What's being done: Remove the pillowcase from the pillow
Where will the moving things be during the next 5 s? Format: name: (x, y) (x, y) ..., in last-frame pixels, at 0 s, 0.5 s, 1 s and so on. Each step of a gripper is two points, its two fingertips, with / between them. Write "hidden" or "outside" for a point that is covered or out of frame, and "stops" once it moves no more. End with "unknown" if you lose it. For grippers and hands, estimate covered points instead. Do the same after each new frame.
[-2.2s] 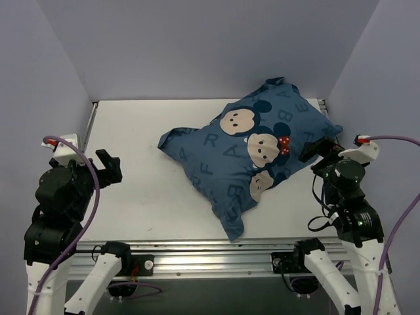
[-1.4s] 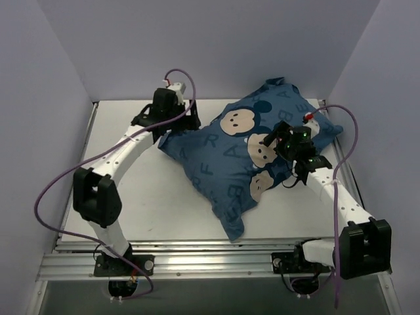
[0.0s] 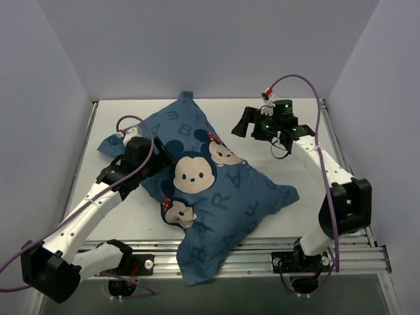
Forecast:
blue cartoon pillowcase: (199, 184) (197, 185) (227, 154) (225, 143) (209, 150) (210, 151) (210, 161) (210, 162) (229, 168) (248, 174) (261, 178)
robot's left gripper: (154, 168)/(172, 157) (159, 181)/(175, 170) (184, 164)/(200, 153) (190, 182)/(206, 172) (161, 189)/(177, 179) (151, 142)/(173, 135) (151, 187)/(170, 179) (142, 152)/(162, 144) (173, 160)/(193, 156) (181, 173)/(202, 170) (175, 194)/(193, 189)
robot's right gripper: (232, 133)/(250, 136) (207, 156)/(212, 155) (216, 131)/(218, 131) (198, 152)/(199, 151) (191, 182)/(206, 173) (221, 166)/(244, 161) (243, 179)/(264, 179) (229, 140)/(253, 140) (248, 151)/(270, 155) (247, 148)/(272, 150) (196, 165)/(218, 157)

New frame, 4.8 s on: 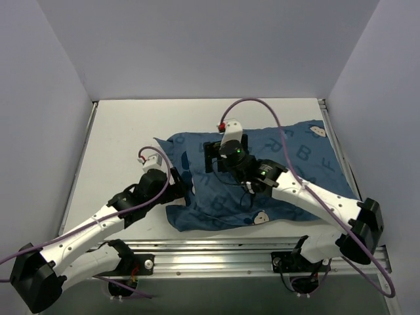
blue cartoon pillowcase: (261, 178) (261, 177) (261, 176) (261, 176) (262, 178) (267, 180) (270, 181) (271, 182) (271, 181) (275, 180) (277, 180)
white pillow: hidden hidden hidden (257, 174) (259, 175) (263, 177) (265, 178) (265, 178) (263, 177) (268, 178) (270, 178)
robot's left gripper: (170, 192)/(188, 187) (183, 191)/(195, 188) (191, 187)/(191, 187) (188, 183)/(188, 183) (186, 180)/(186, 180) (178, 160)/(178, 160) (195, 164)/(215, 167) (178, 169)/(186, 167) (167, 165)/(175, 160) (190, 165)/(190, 165) (193, 169)/(193, 169)
robot's right gripper: (206, 159)/(230, 153) (200, 165)/(215, 160) (242, 153)/(244, 153) (237, 156)/(253, 155) (232, 168)/(242, 168) (245, 178)/(247, 178) (241, 173)/(243, 173) (241, 173)/(243, 173) (238, 173)/(240, 173) (221, 166)/(241, 161) (201, 167)/(225, 156)

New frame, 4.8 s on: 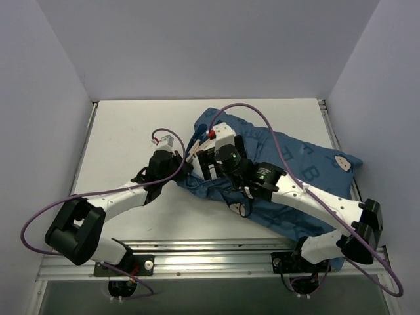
blue cartoon pillowcase: (277, 180) (277, 180) (277, 179) (278, 172) (274, 164) (273, 162) (270, 158) (270, 166) (274, 178) (277, 180) (278, 181)
white pillow: (270, 178) (270, 178) (270, 177) (270, 171) (267, 162) (266, 161) (264, 157) (264, 167) (266, 179) stops
robot's left gripper: (193, 167)/(193, 167) (191, 171)/(191, 171) (184, 170)/(185, 169) (189, 179)/(191, 178) (197, 186)/(201, 184) (190, 187)/(197, 184) (195, 183)/(203, 182) (185, 191)/(194, 185) (171, 187)/(189, 182) (186, 163)/(201, 163) (166, 151)/(166, 151)
robot's right gripper: (204, 164)/(228, 154) (204, 170)/(226, 161) (221, 162)/(223, 161) (224, 159)/(226, 159) (218, 150)/(220, 150) (217, 149)/(219, 149) (216, 139)/(218, 139) (219, 168)/(220, 168) (220, 191)/(221, 190) (216, 191)/(217, 190) (221, 189)/(222, 188)

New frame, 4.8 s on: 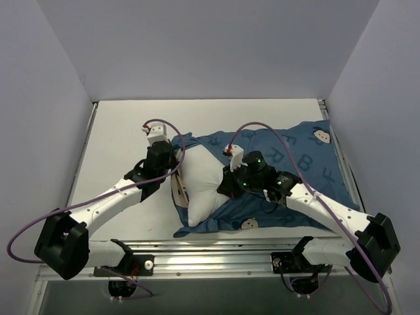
blue cartoon pillowcase: (277, 180) (279, 182) (280, 184) (281, 186) (282, 185) (282, 185) (272, 183) (270, 182) (269, 181) (255, 171) (250, 160)
white pillow: (264, 180) (264, 182) (266, 183) (267, 185) (265, 183) (262, 181) (254, 180) (254, 181) (254, 181) (230, 170) (225, 163)
robot's left gripper: (173, 151)/(173, 151) (175, 163)/(175, 163) (186, 159)/(187, 158) (190, 157)/(191, 157) (187, 159)/(188, 159) (189, 153)/(189, 153) (170, 162)/(182, 154) (164, 175)/(179, 167) (190, 180)/(196, 178) (160, 164)/(160, 164) (158, 163)/(159, 162)
robot's right gripper: (217, 191)/(218, 191) (226, 192)/(226, 191) (214, 192)/(226, 184) (188, 171)/(212, 156) (208, 170)/(210, 169) (206, 153)/(208, 152) (194, 157)/(196, 156) (190, 155)/(211, 145) (217, 173)/(236, 168) (240, 149)/(242, 149) (234, 137)/(236, 137)

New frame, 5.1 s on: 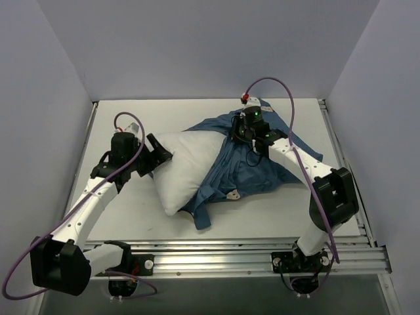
blue cartoon pillowcase: (251, 157) (254, 152) (254, 149) (254, 146) (252, 141) (239, 143) (222, 135) (187, 133) (168, 134) stops
white pillow: (226, 161) (226, 159) (227, 157) (228, 155) (223, 154) (217, 163) (214, 172) (204, 166) (199, 161) stops
robot's left gripper: (157, 165)/(172, 156) (174, 164)/(195, 172) (190, 171)/(208, 184) (198, 175)/(198, 175) (190, 169)/(190, 169) (164, 172)/(164, 172) (201, 192)/(201, 192) (201, 169)/(221, 176) (158, 178)/(177, 175) (160, 184)/(178, 180) (170, 188)/(187, 186)
robot's right gripper: (229, 134)/(232, 134) (218, 129)/(238, 127) (230, 147)/(253, 145) (208, 193)/(228, 186) (220, 178)/(221, 178) (256, 147)/(257, 148) (253, 143)/(257, 144) (223, 124)/(246, 122) (191, 166)/(214, 151) (198, 191)/(214, 180) (207, 180)/(209, 179)

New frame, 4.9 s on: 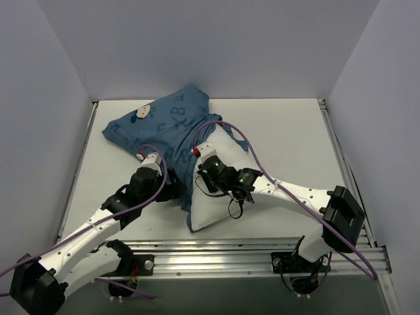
blue cartoon pillowcase: (168, 134) (168, 134) (169, 155) (169, 155) (168, 154) (167, 154) (168, 156) (175, 163) (170, 166) (165, 167) (165, 167)
white pillow: (199, 159) (199, 159) (209, 171) (213, 180) (217, 187) (217, 188) (220, 191) (235, 194) (236, 195) (233, 193) (232, 193)
robot's left gripper: (168, 189)/(186, 187) (182, 185)/(182, 185) (153, 176)/(153, 176) (145, 170)/(145, 170) (143, 165)/(161, 158) (178, 135)/(196, 138) (193, 140)/(193, 140) (172, 130)/(172, 130) (168, 130)/(171, 130) (132, 131)/(154, 125) (147, 185)/(164, 180)
robot's right gripper: (207, 180)/(208, 179) (207, 180)/(208, 179) (234, 173)/(236, 172) (243, 181)/(244, 180) (210, 189)/(228, 174) (203, 163)/(224, 154) (209, 163)/(210, 162) (232, 168)/(233, 167) (235, 168)/(237, 168) (200, 160)/(223, 147) (188, 187)/(205, 167)

